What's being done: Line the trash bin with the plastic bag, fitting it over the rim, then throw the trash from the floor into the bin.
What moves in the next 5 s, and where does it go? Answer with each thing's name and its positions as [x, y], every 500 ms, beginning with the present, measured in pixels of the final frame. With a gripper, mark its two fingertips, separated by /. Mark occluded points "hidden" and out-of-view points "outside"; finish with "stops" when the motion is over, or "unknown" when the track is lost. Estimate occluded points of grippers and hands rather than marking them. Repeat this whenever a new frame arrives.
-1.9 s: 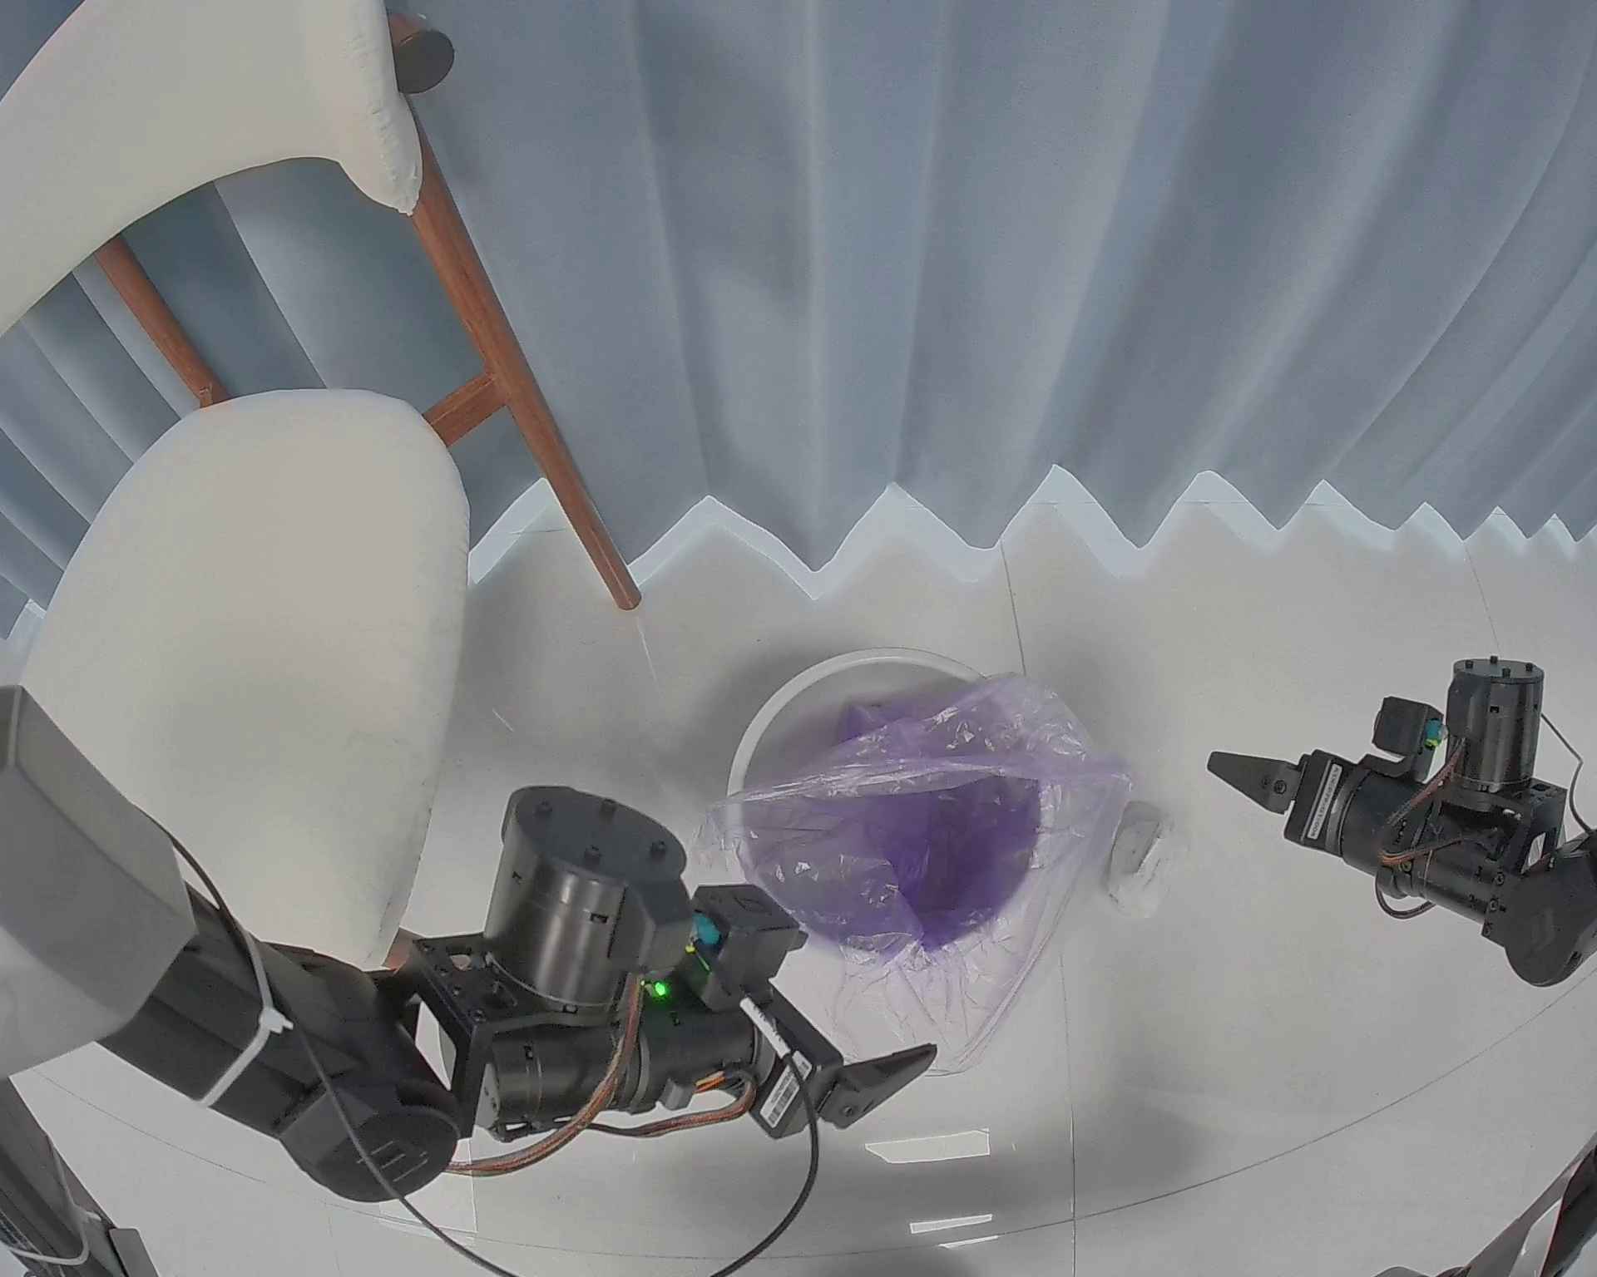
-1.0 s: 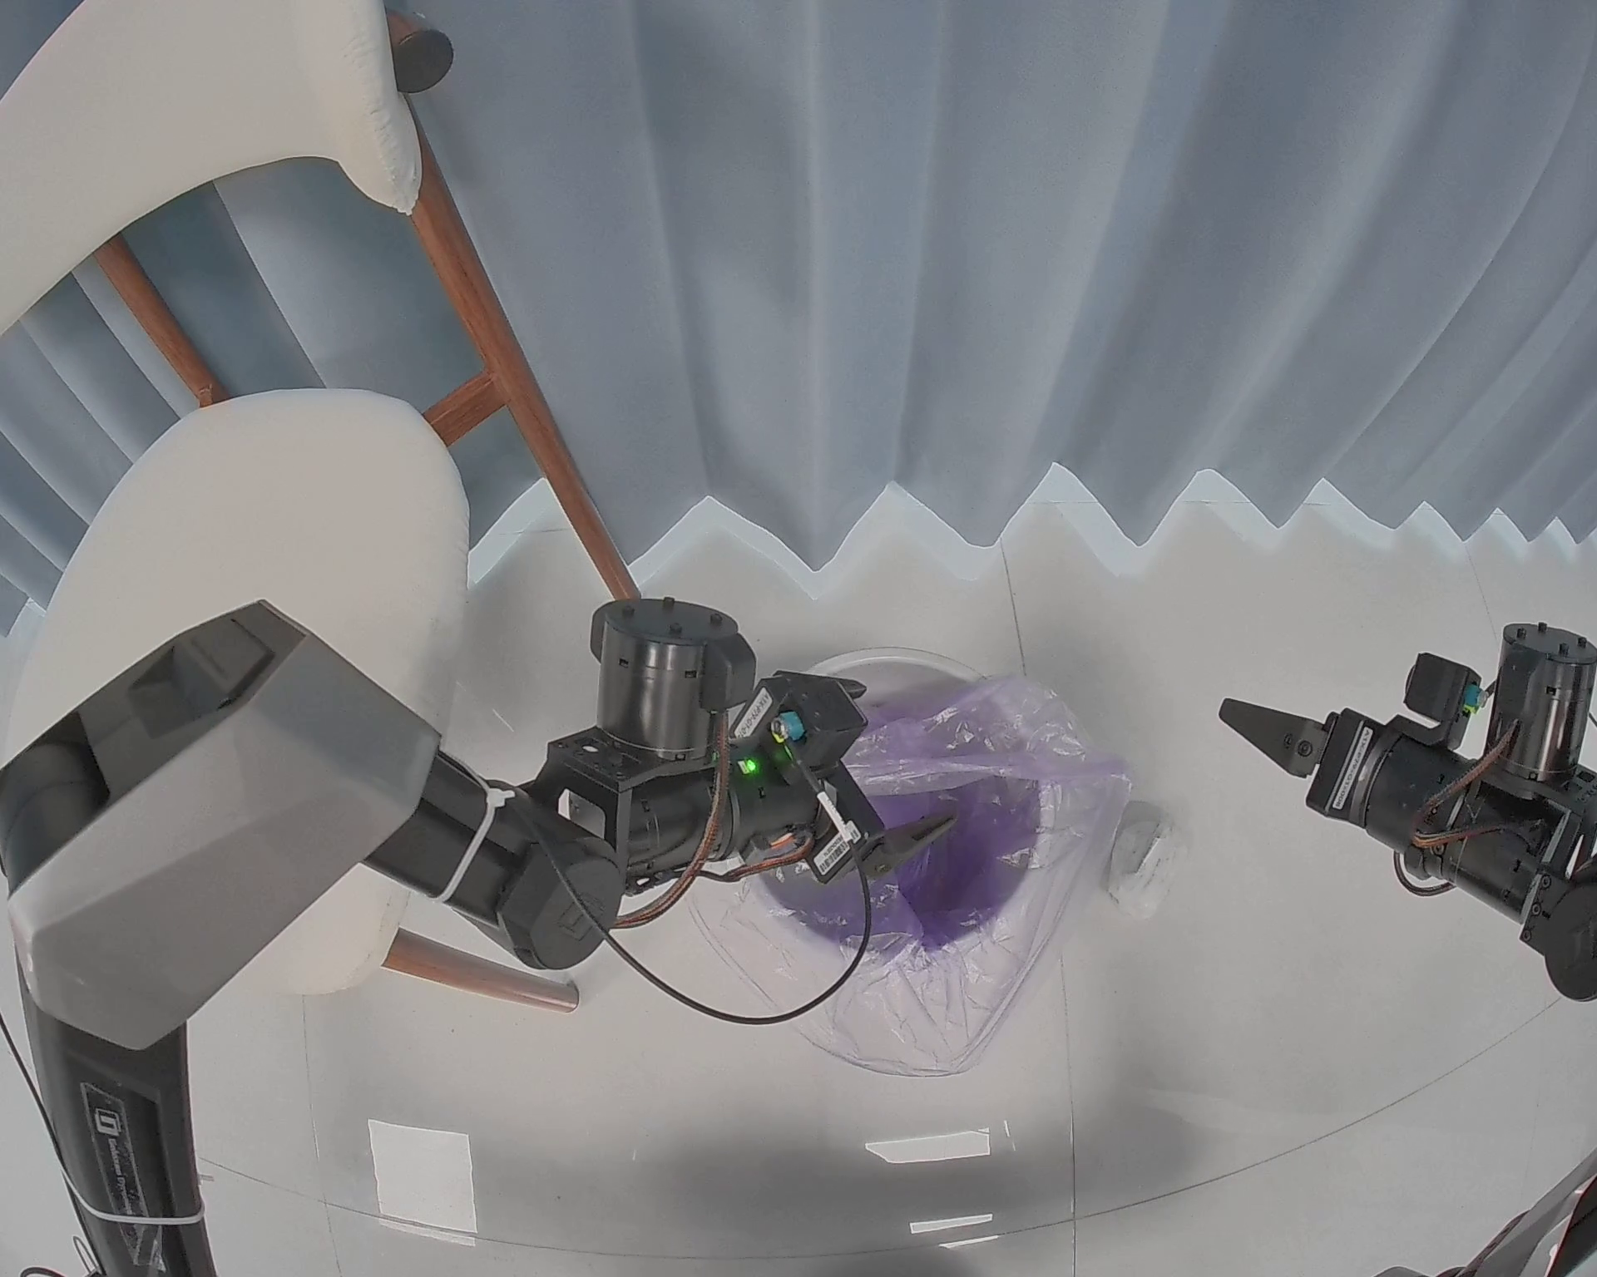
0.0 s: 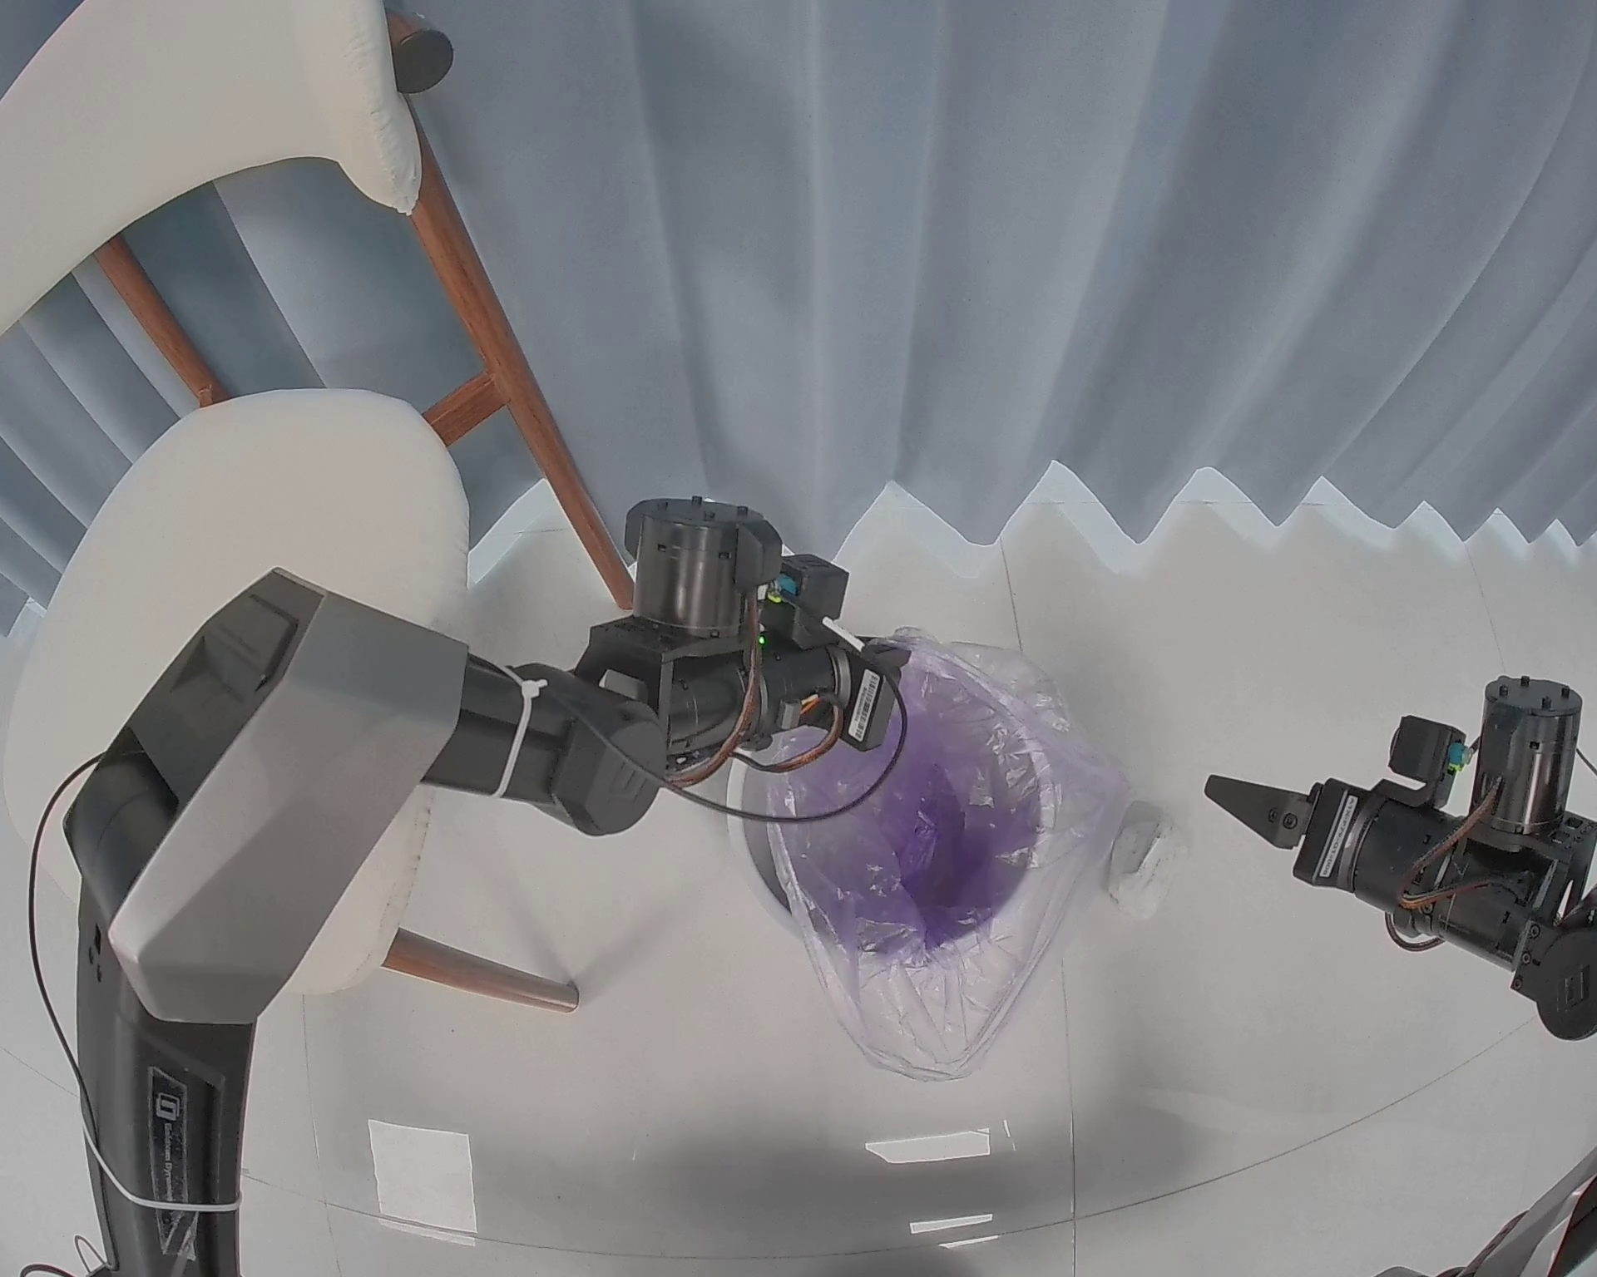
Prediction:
white round trash bin: [891, 808] [891, 808] [891, 808] [894, 811] [909, 841] [932, 892] [938, 885] [981, 816] [1018, 773] [1063, 730] [1073, 728]
purple plastic bag: [936, 843] [930, 839] [924, 835] [916, 832] [920, 839] [946, 854] [961, 846] [978, 811] [1016, 778] [1062, 732] [1058, 728]
robot's left gripper: [895, 646]/[901, 649] [869, 624]/[875, 627] [871, 624]/[876, 626] [861, 643]/[866, 645] [858, 642]/[863, 644] [858, 635]/[864, 637] [846, 650]/[852, 653] [796, 658]/[802, 659] [794, 672]/[799, 668] [796, 725]/[833, 664] [684, 710]/[772, 581]
robot's right gripper: [1214, 791]/[1297, 810] [1082, 826]/[1180, 835] [1007, 821]/[1110, 819] [985, 848]/[1086, 842] [1015, 853]/[1036, 852] [1057, 870]/[1071, 867] [1085, 840]/[1099, 836] [1126, 770]/[1141, 768] [1169, 731]/[1182, 733] [1208, 703]/[1220, 708] [1219, 703]/[1231, 707]

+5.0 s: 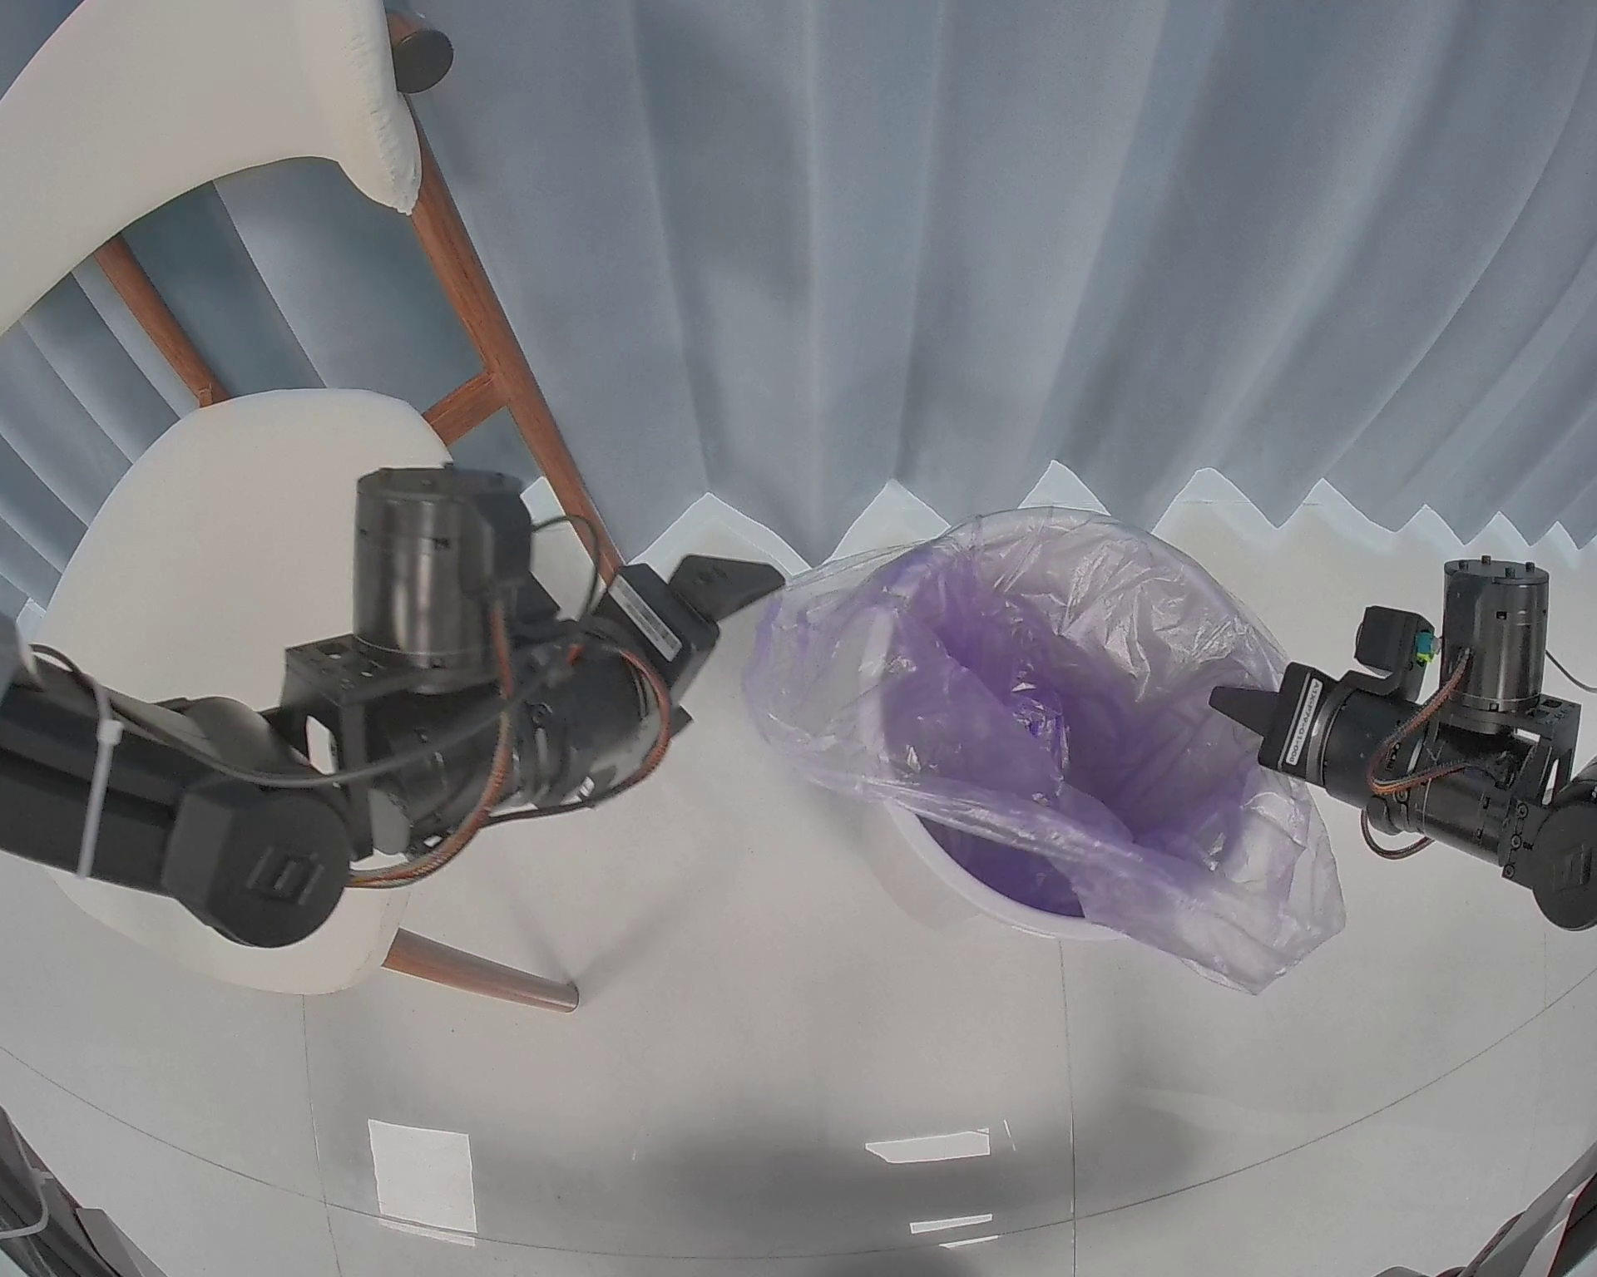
white round trash bin: [1073, 728] [1078, 726] [1055, 738] [1053, 726] [1058, 660] [1067, 614] [1056, 616] [1033, 636] [965, 727] [912, 783] [888, 813]
purple plastic bag: [1058, 728] [1051, 743] [1031, 753] [1026, 751] [1032, 706] [1037, 658] [1025, 657] [1002, 685] [956, 780] [908, 827] [887, 851]
robot's left gripper: [684, 710]/[772, 581] [691, 712]/[838, 623] [806, 897]/[975, 848] [923, 877]/[957, 865] [892, 898]/[900, 896] [848, 870]/[855, 868] [797, 790]/[872, 768] [659, 897]/[816, 881] [487, 705]/[617, 670] [316, 673]/[391, 632] [251, 660]/[314, 615]
robot's right gripper: [1219, 703]/[1231, 707] [1217, 697]/[1231, 700] [1188, 709]/[1202, 712] [1176, 709]/[1190, 713] [1209, 655]/[1220, 664] [1222, 665]/[1231, 680] [1229, 638]/[1237, 654] [1210, 638]/[1221, 649] [1094, 696]/[1107, 699] [1017, 736]/[1030, 736] [1004, 744]/[1016, 742]

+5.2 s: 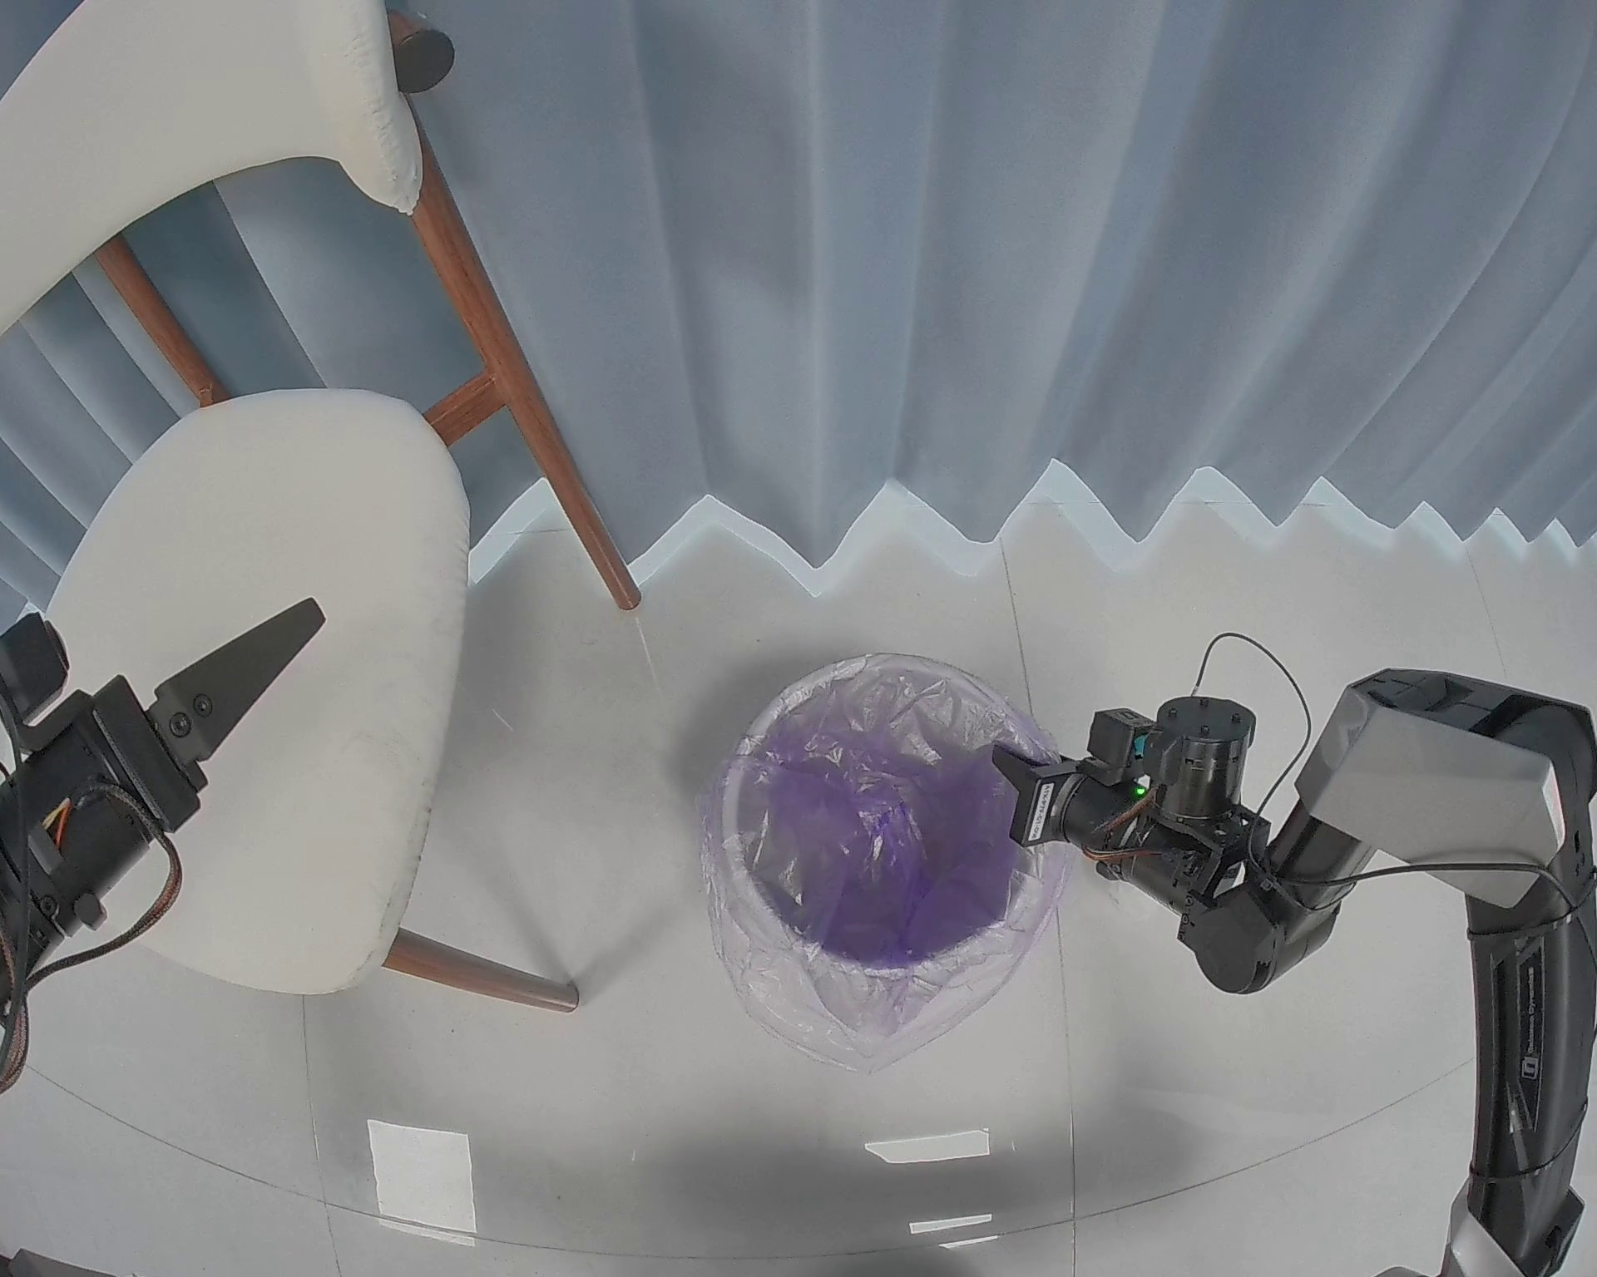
white round trash bin: [886, 818] [878, 823] [876, 821] [879, 821] [882, 821] [882, 827] [878, 836] [878, 806] [860, 818] [878, 848] [905, 880]
purple plastic bag: [886, 855] [878, 860] [883, 853] [884, 852] [885, 851] [884, 855] [881, 860] [883, 838] [865, 855] [878, 885] [900, 916]
robot's left gripper: [246, 659]/[308, 614] [248, 663]/[310, 619] [419, 665]/[520, 665] [668, 666]/[801, 697] [699, 740]/[825, 775] [738, 766]/[806, 788] [749, 777]/[763, 781] [728, 745]/[743, 746] [688, 752]/[705, 753] [709, 748]/[726, 751] [723, 768]/[740, 772]
robot's right gripper: [1000, 756]/[1012, 754] [977, 761]/[1026, 753] [977, 788]/[1068, 766] [987, 787]/[1078, 765] [977, 791]/[1070, 770] [974, 796]/[1069, 775] [996, 789]/[1086, 778] [1039, 865]/[1096, 877] [1134, 740]/[1169, 782] [1232, 761]/[1226, 838] [1250, 757]/[1218, 847]

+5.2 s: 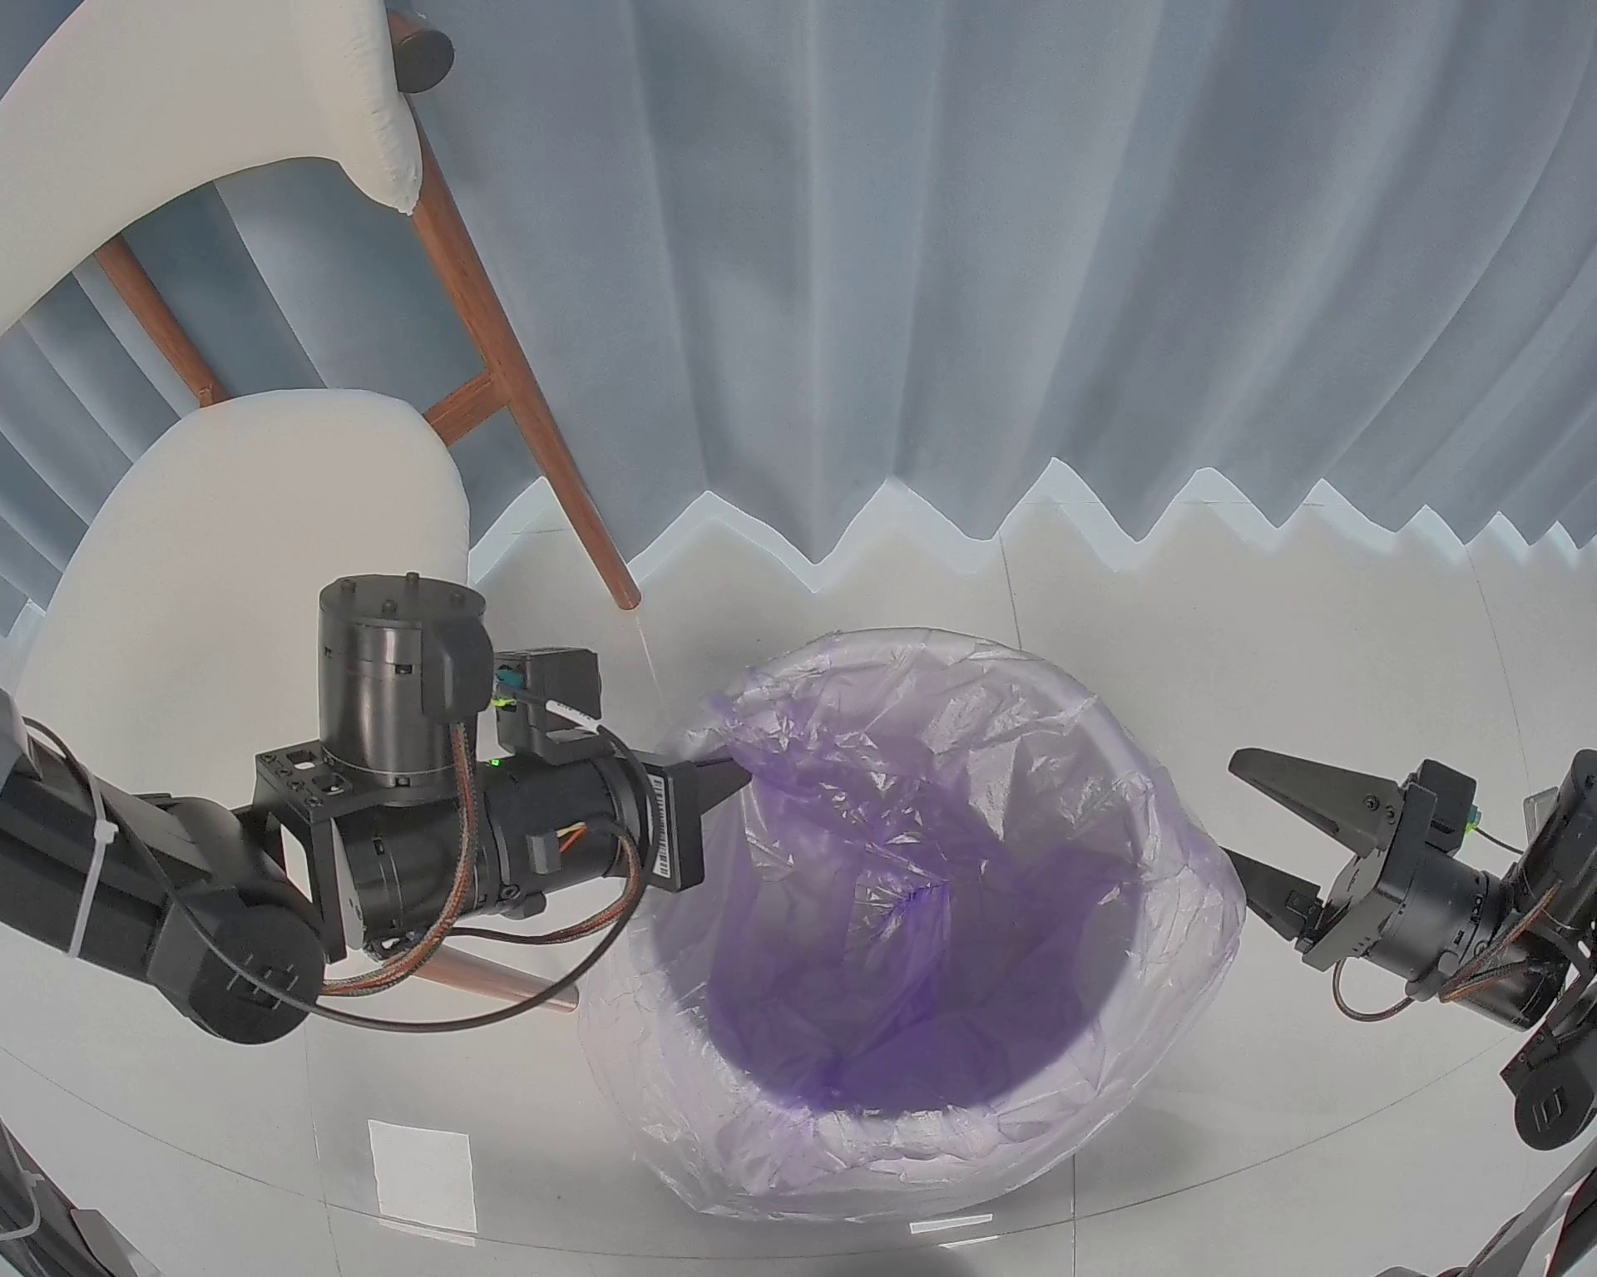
white round trash bin: [916, 893] [913, 875] [911, 850] [910, 842] [909, 833] [913, 822] [925, 808] [936, 794] [939, 791] [928, 803] [923, 808]
purple plastic bag: [908, 928] [903, 913] [901, 895] [897, 887] [893, 878] [895, 868] [907, 856] [919, 843] [920, 837] [904, 841] [898, 843]
robot's left gripper: [728, 764]/[745, 767] [723, 747]/[741, 750] [721, 724]/[738, 726] [715, 711]/[733, 713] [718, 704]/[736, 705] [724, 683]/[743, 684] [770, 698]/[788, 698] [794, 729]/[810, 727] [757, 741]/[861, 728] [671, 706]/[818, 690] [457, 621]/[616, 579]
robot's right gripper: [1237, 774]/[1204, 861] [1210, 805]/[1183, 889] [1181, 860]/[1175, 881] [1156, 888]/[1157, 892] [1143, 883]/[1160, 934] [1283, 809]/[1306, 864] [1373, 749]/[1403, 805] [1410, 724]/[1436, 782] [1422, 714]/[1446, 771] [1414, 730]/[1444, 783] [1369, 821]/[1426, 853]

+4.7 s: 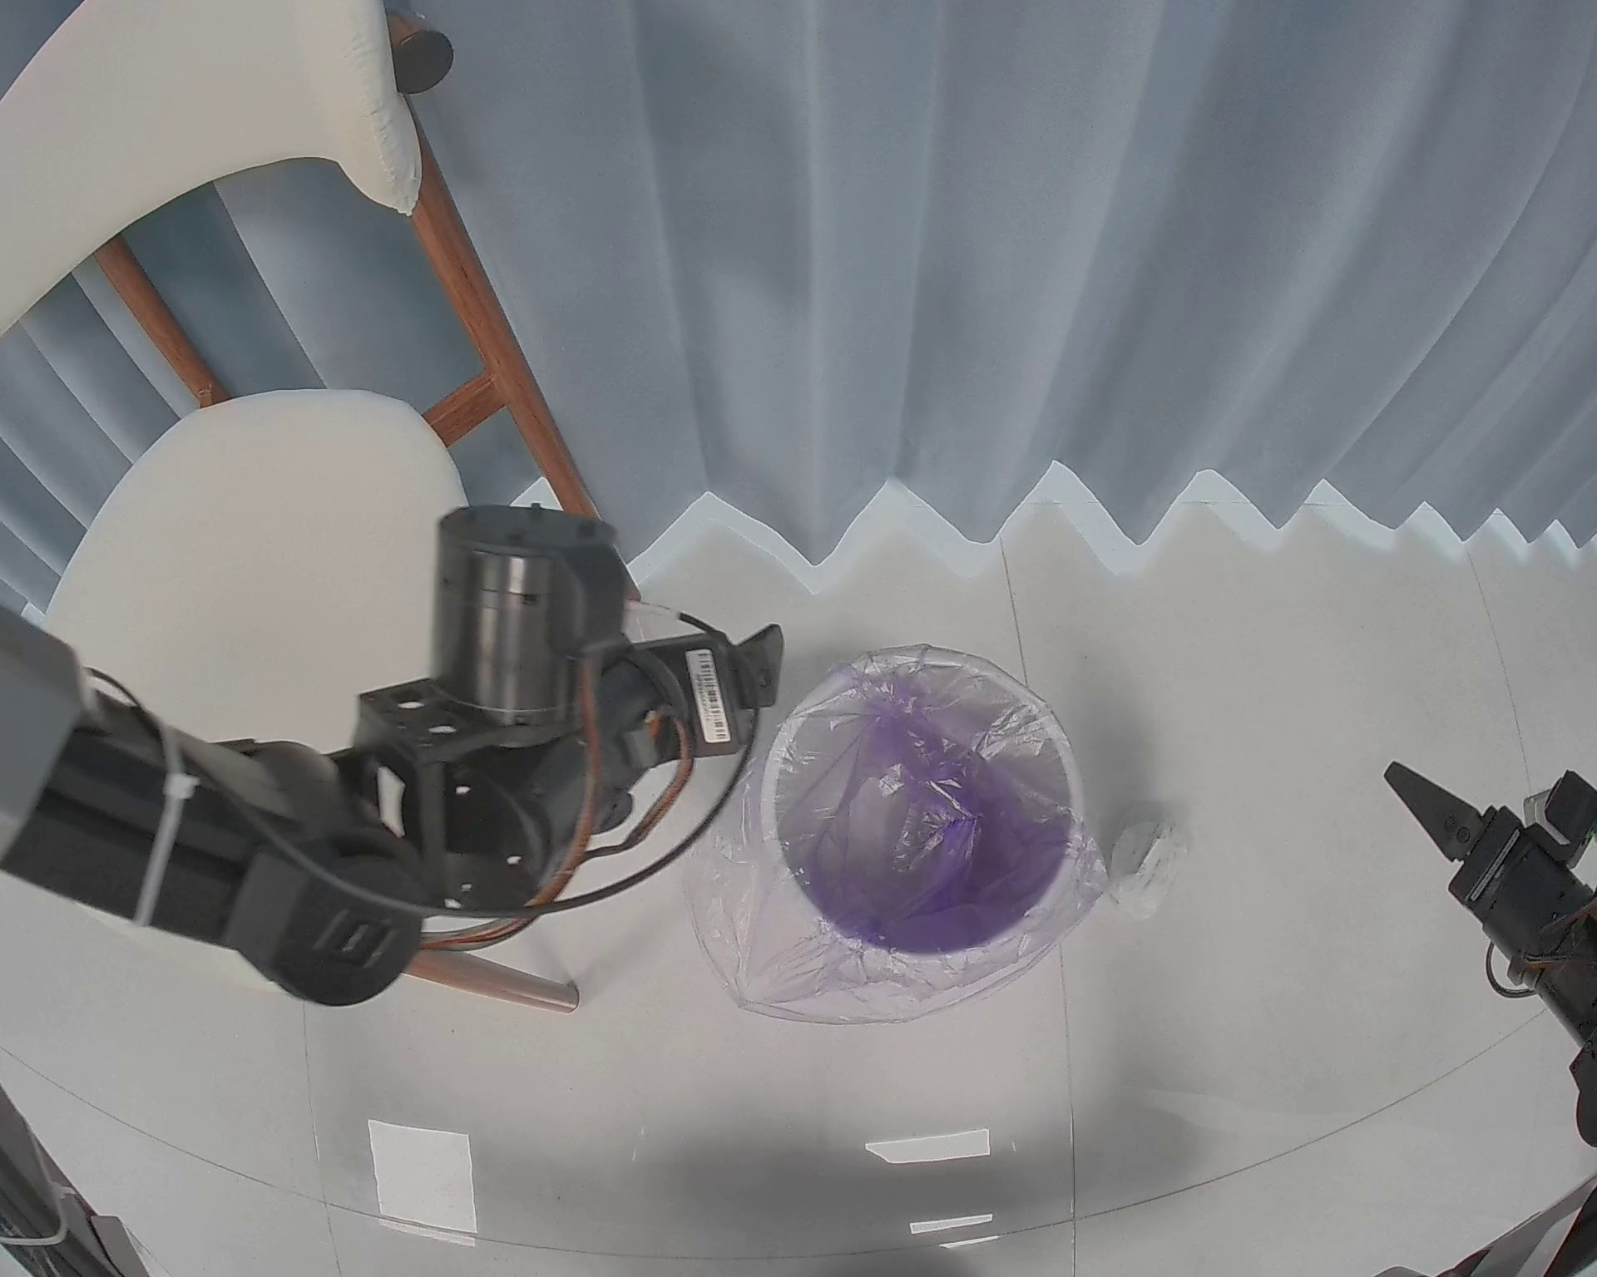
crumpled white paper: [1140, 860] [1140, 860] [1140, 860] [1140, 862] [1153, 861] [1186, 851] [1219, 840] [1219, 744] [1112, 739] [1010, 779] [916, 823]
robot's left gripper: [607, 661]/[766, 637] [307, 607]/[441, 547] [179, 630]/[286, 600] [146, 654]/[253, 651] [102, 682]/[207, 682] [69, 698]/[170, 696] [56, 714]/[156, 711] [37, 767]/[135, 768] [83, 1014]/[192, 1050] [65, 1058]/[185, 1113] [96, 1070]/[219, 1155]
robot's right gripper: [1394, 779]/[1438, 821] [1345, 827]/[1411, 851] [1246, 858]/[1319, 869] [1150, 860]/[1226, 868] [1106, 847]/[1186, 855] [1141, 849]/[1147, 850] [1221, 839]/[1227, 840] [1267, 738]/[1273, 739] [1165, 756]/[1172, 755] [954, 811]/[962, 808] [941, 840]/[949, 837]

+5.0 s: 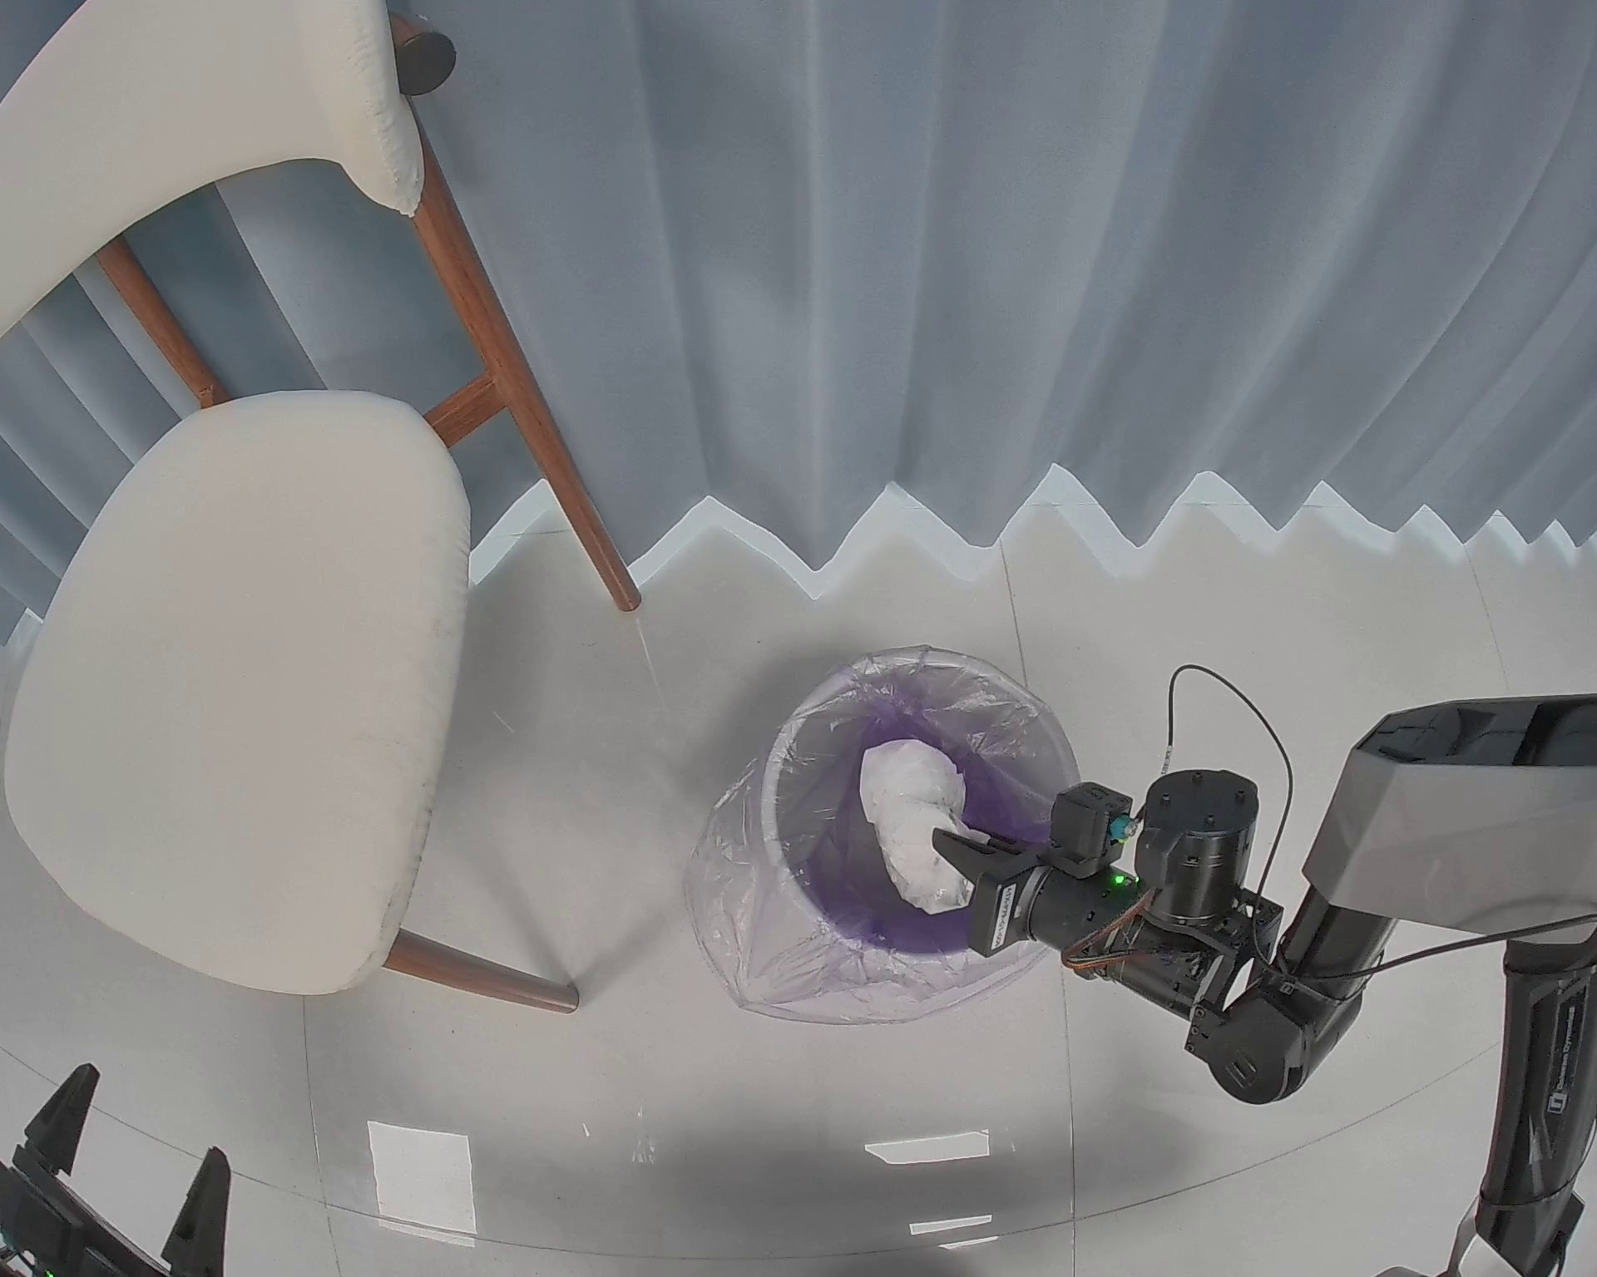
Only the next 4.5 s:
crumpled white paper: [916, 823] [920, 824] [920, 827] [923, 832] [906, 830] [878, 846] stops
robot's left gripper: [96, 1070]/[219, 1155] [18, 1052]/[129, 1089] [66, 1070]/[172, 1119] [79, 1075]/[193, 1137] stops
robot's right gripper: [941, 840]/[949, 837] [943, 838]/[951, 835] [942, 842]/[950, 839] [951, 849]/[959, 846] [916, 836]/[984, 813] [929, 752]/[1030, 723] [1247, 685]/[1332, 678] [1480, 855]/[1548, 828] [1481, 1078]/[1566, 1023] [1501, 1071]/[1587, 1016]

